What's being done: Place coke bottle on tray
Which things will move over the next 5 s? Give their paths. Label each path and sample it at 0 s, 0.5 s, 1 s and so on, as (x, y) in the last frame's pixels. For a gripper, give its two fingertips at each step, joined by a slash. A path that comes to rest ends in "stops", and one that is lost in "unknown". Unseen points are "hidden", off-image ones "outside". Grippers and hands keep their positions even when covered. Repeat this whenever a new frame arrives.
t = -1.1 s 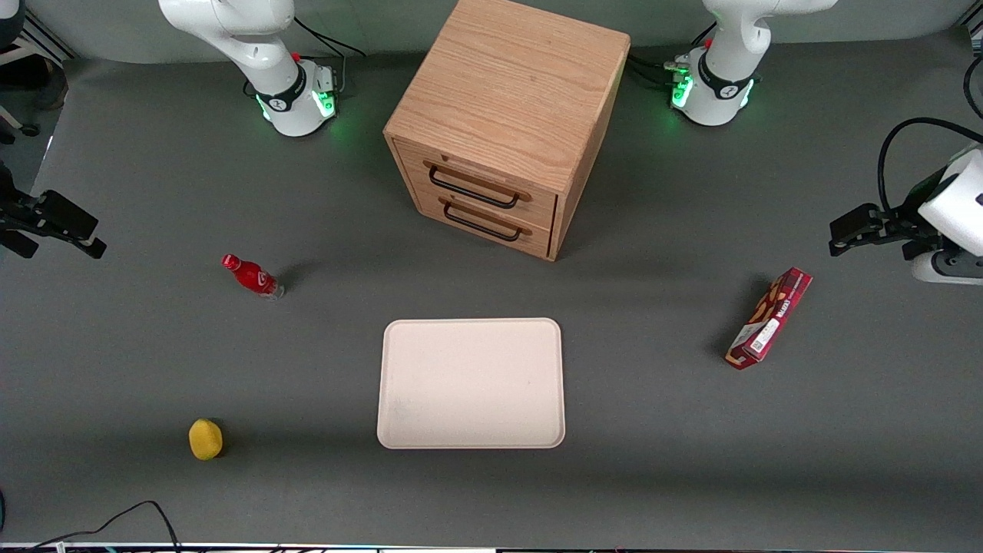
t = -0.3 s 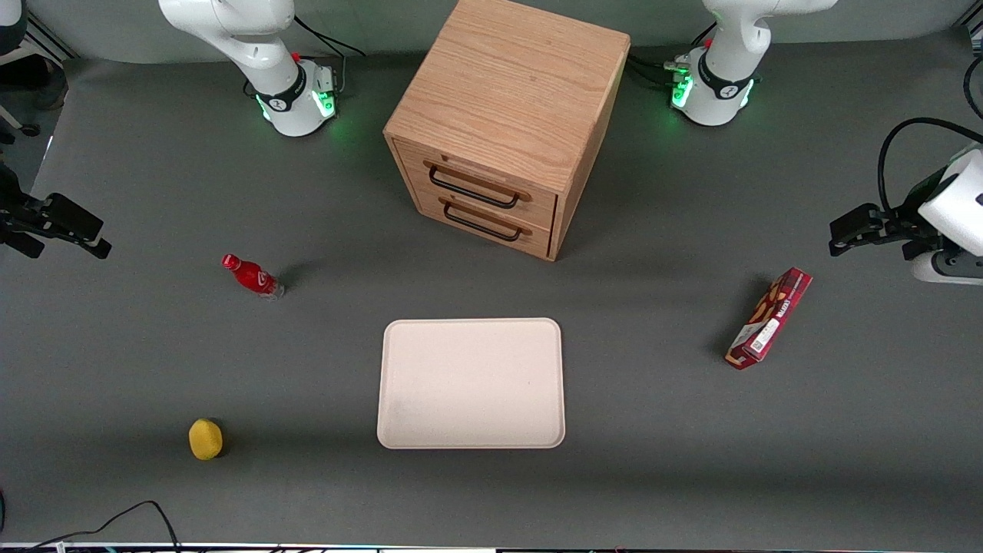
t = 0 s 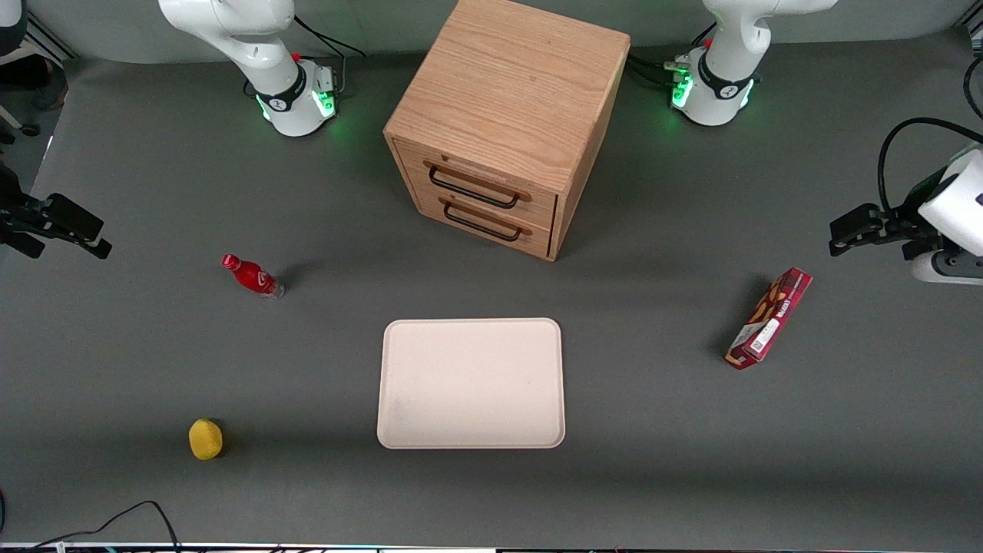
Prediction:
red coke bottle: (253, 276) (253, 276) (253, 276) (253, 276) (253, 276) (253, 276) (253, 276) (253, 276) (299, 311) (345, 345) (391, 380)
gripper: (43, 253)/(105, 254) (47, 253)/(108, 253) (67, 253)/(126, 253) (124, 261)/(177, 261) (173, 262)/(219, 260) (197, 267)/(238, 263) (214, 263)/(242, 260) (224, 270)/(245, 268) (229, 275)/(243, 273) (262, 317)/(278, 315) (365, 376)/(380, 374)

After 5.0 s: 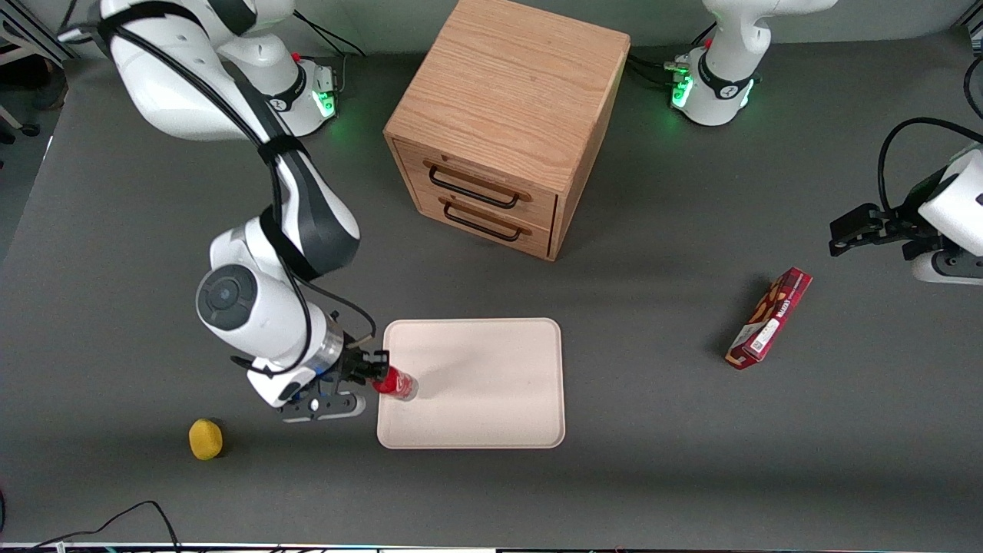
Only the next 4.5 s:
red coke bottle: (395, 383) (397, 394) (398, 402) stops
gripper: (365, 380)/(381, 379) (367, 403)/(383, 402) (367, 401)/(393, 400) (341, 399)/(390, 398) (259, 353)/(314, 355) (118, 280)/(176, 286) outside/(62, 229) (11, 207)/(73, 209) (17, 208)/(79, 209) (34, 211)/(93, 213)

